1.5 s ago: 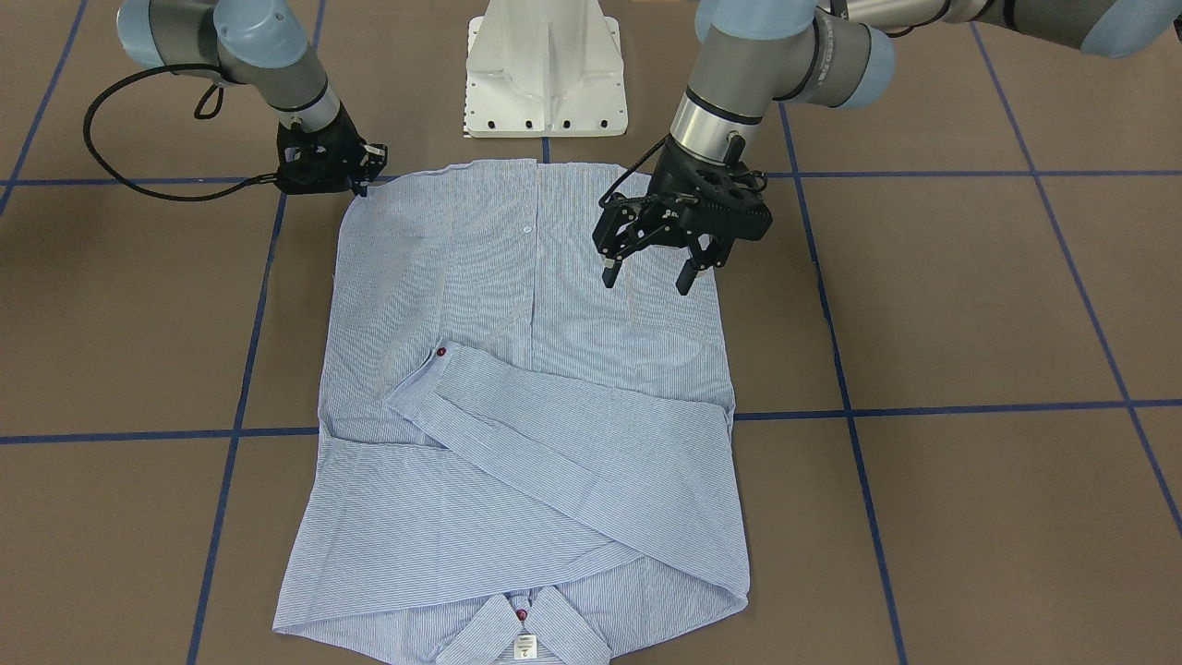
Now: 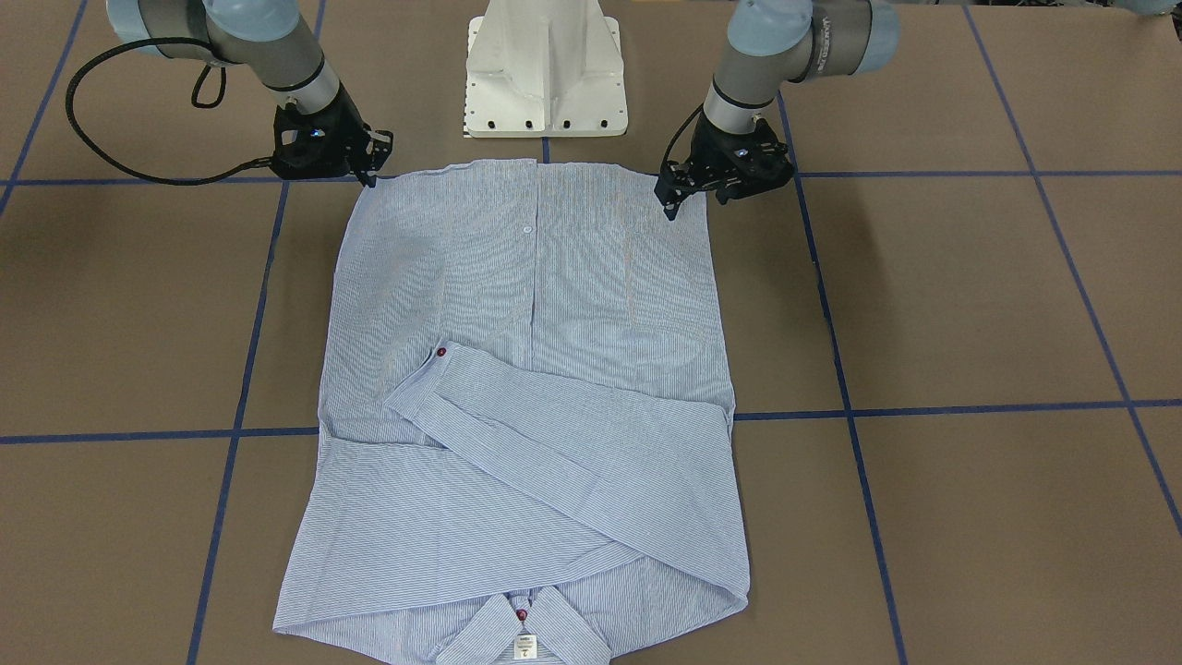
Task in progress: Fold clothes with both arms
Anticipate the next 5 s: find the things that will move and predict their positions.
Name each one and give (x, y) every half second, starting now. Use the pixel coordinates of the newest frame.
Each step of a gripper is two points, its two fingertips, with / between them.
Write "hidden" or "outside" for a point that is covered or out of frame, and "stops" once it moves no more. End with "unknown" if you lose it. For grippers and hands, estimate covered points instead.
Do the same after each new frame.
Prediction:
light blue striped shirt: (523, 417) (523, 417) (523, 417) (523, 417) (523, 417) (523, 417) (525, 412) (530, 402) (536, 391) (548, 360) (560, 328)
robot's left gripper: (717, 204)/(669, 217) (714, 201)/(676, 213) (709, 196)/(677, 205) (705, 196)/(681, 203) (708, 196)/(687, 202) (700, 196)/(691, 199) (694, 191)/(694, 191) (701, 165)/(700, 165) (705, 147)/(704, 147) (704, 110)/(703, 110) (706, 65)/(706, 65)
robot's right gripper: (372, 184)/(371, 184) (371, 185)/(370, 185) (370, 187)/(369, 187) (369, 188)/(368, 188) (367, 190)/(367, 190) (366, 191)/(365, 191) (366, 191)/(365, 191) (369, 177)/(369, 177) (378, 142)/(378, 143) (381, 112)/(380, 112) (380, 87)/(379, 87)

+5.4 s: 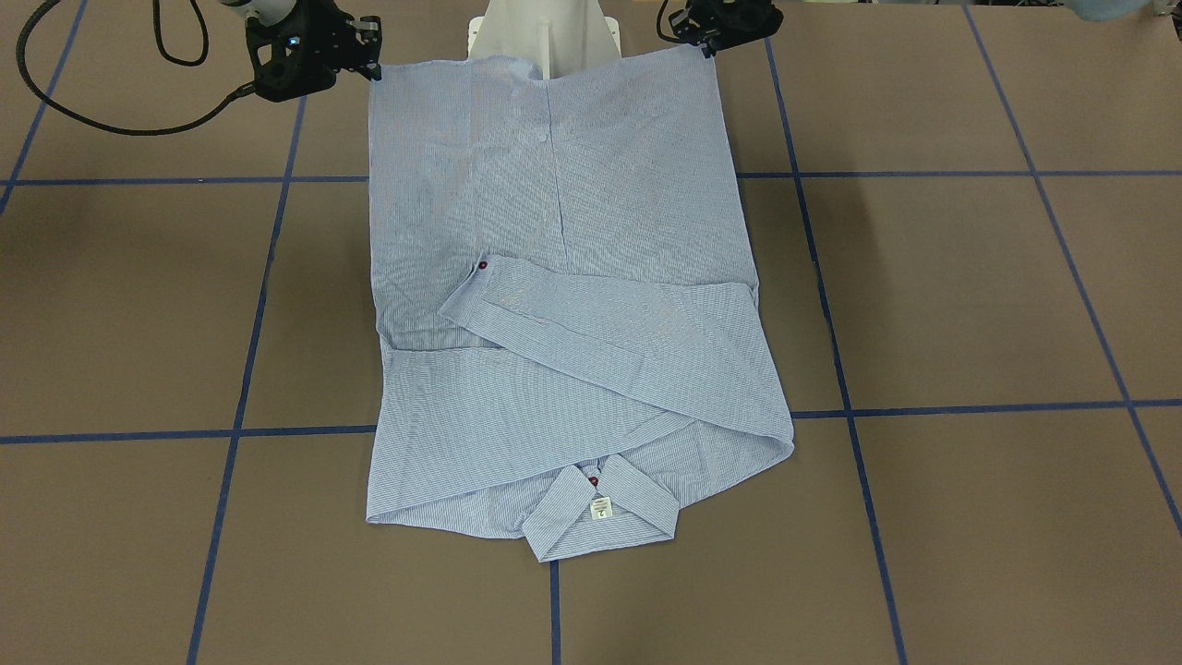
light blue striped shirt: (569, 305) (569, 310) (569, 315) (570, 327) (571, 344) (573, 360) (575, 377) (577, 386) (578, 392) stops
robot's left gripper: (707, 56)/(706, 56) (712, 84)/(711, 84) (725, 117)/(724, 117) (746, 136)/(745, 136) (764, 164)/(763, 164) (771, 208)/(771, 209) (810, 239)/(810, 239) (805, 284)/(804, 284) (811, 328)/(811, 328) (832, 354)/(832, 354) (819, 384)/(818, 384)
robot's right gripper: (378, 76)/(378, 76) (381, 105)/(380, 105) (367, 145)/(367, 145) (350, 183)/(349, 183) (360, 204)/(359, 204) (362, 253)/(361, 253) (347, 299)/(346, 299) (354, 345)/(353, 345) (373, 400)/(372, 400) (356, 426)/(355, 426) (350, 431)/(349, 431)

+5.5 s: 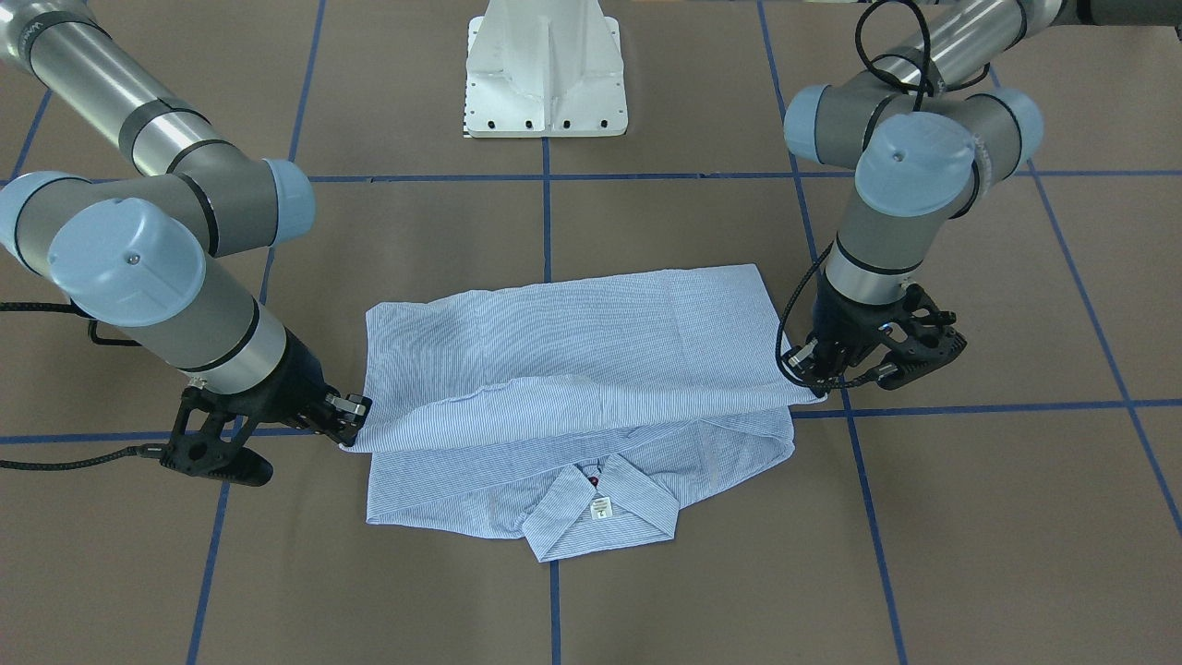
robot's left gripper: (818, 391)/(817, 392) (814, 406)/(813, 407) (813, 412)/(813, 412) (816, 411)/(810, 414) (833, 393)/(791, 411) (840, 368)/(778, 393) stops
robot's right gripper: (352, 438)/(351, 438) (358, 458)/(357, 458) (361, 460)/(360, 460) (365, 463)/(361, 463) (386, 461)/(336, 457) (399, 394)/(334, 394) (389, 349)/(328, 348) (408, 327)/(349, 328) (414, 320)/(367, 321) (387, 319)/(372, 320) (369, 294)/(369, 294)

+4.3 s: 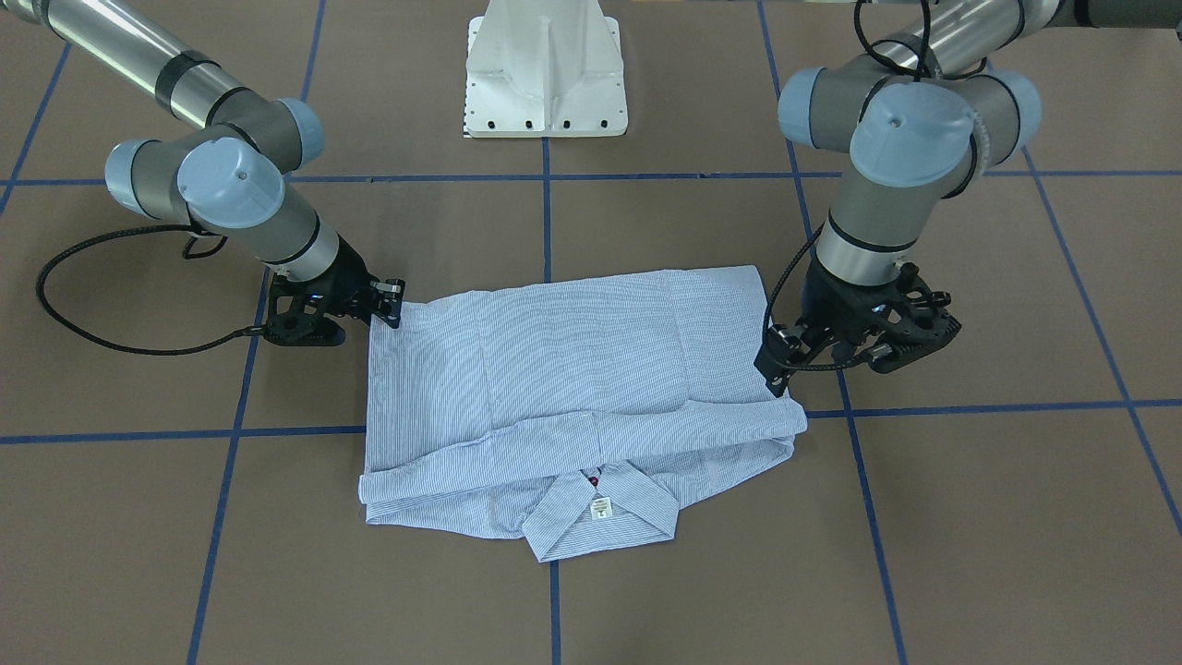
light blue striped shirt: (578, 401) (578, 401) (578, 401) (578, 401) (578, 401) (578, 401) (577, 401) (535, 372) (472, 327) (425, 280) (397, 231)
robot's right gripper: (398, 322)/(376, 323) (375, 305)/(368, 305) (372, 288)/(372, 288) (383, 298)/(376, 298) (401, 308)/(357, 309) (403, 321)/(369, 321) (387, 321)/(386, 321) (372, 287)/(372, 287) (318, 215)/(317, 215) (275, 130)/(274, 130) (292, 69)/(291, 69)

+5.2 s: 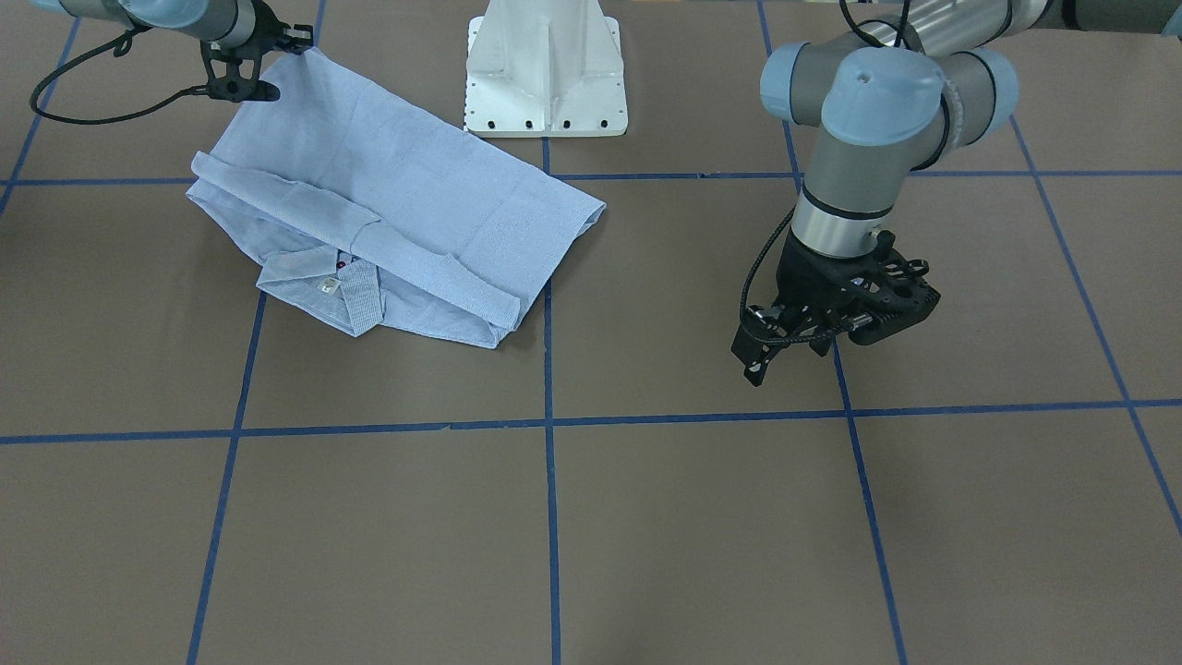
robot's left gripper: (814, 354)/(754, 380) (799, 344)/(737, 367) (761, 321)/(699, 339) (712, 274)/(650, 284) (636, 199)/(584, 213) (620, 192)/(573, 209) (614, 195)/(569, 211) (606, 186)/(561, 201) stops
robot's right gripper: (298, 48)/(297, 48) (304, 48)/(283, 46) (327, 95)/(274, 91) (303, 137)/(248, 142) (254, 172)/(197, 185) (237, 181)/(179, 194) (236, 179)/(178, 192) (231, 181)/(174, 193) (226, 181)/(168, 194) stops

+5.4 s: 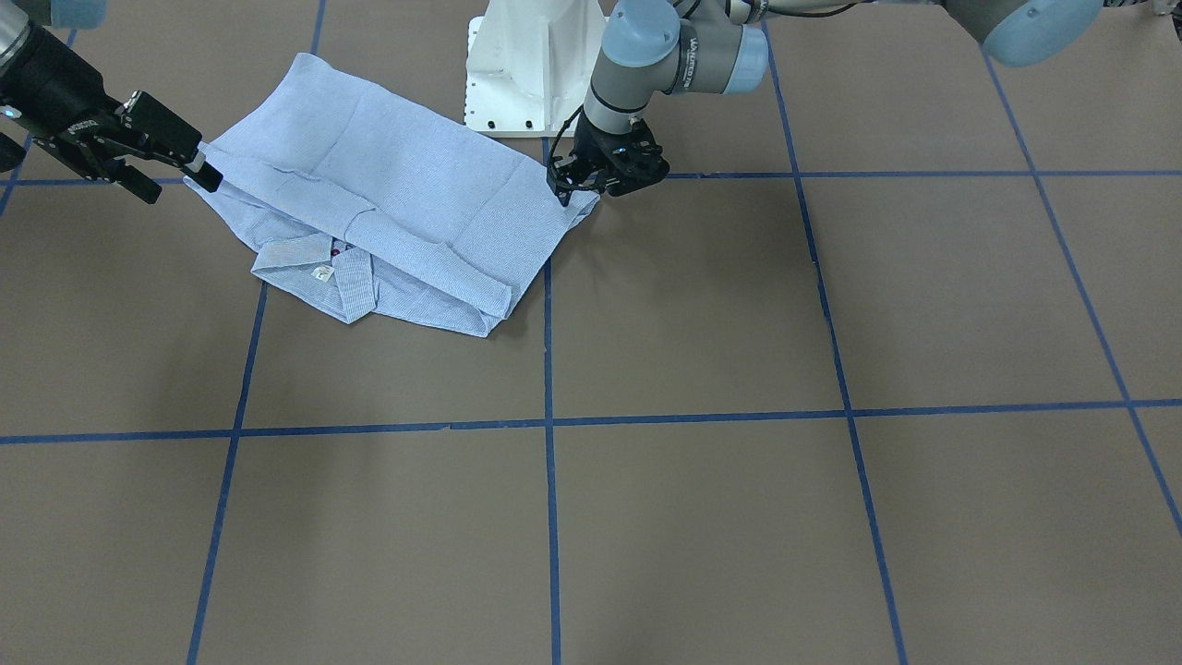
light blue striped shirt: (382, 203) (386, 205) (390, 207) (393, 209) (426, 245) (459, 283) (489, 317) (503, 339) (517, 361) (524, 375) (524, 379)
robot's left gripper: (597, 191)/(561, 203) (586, 197)/(568, 203) (570, 196)/(570, 196) (579, 215)/(579, 215) (605, 257)/(604, 257) (633, 330)/(633, 330) (646, 421)/(645, 421) (653, 487)/(652, 487) (663, 504)/(663, 504) (662, 514)/(662, 515) (657, 526)/(657, 526)
robot's right gripper: (218, 187)/(161, 198) (216, 188)/(160, 199) (209, 190)/(153, 201) (203, 196)/(146, 206) (179, 233)/(149, 236) (151, 279)/(151, 279) (141, 309)/(141, 309) (136, 307)/(136, 307) (131, 302)/(109, 305) (138, 288)/(74, 297) (134, 285)/(70, 294)

